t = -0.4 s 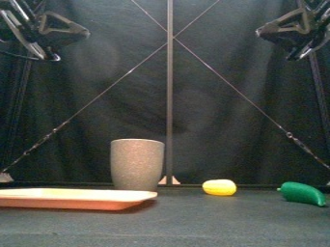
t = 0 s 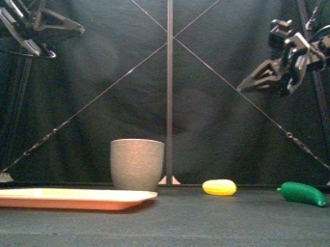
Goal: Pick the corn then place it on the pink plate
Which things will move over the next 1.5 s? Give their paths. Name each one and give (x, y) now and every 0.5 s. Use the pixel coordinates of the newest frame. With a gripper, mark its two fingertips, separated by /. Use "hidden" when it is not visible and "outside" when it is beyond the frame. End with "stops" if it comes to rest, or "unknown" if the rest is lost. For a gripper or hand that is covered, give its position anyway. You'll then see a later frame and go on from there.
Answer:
right gripper: (239, 90)/(238, 88) (220, 121)/(218, 119) (221, 149)/(213, 142) (227, 177)/(219, 172)

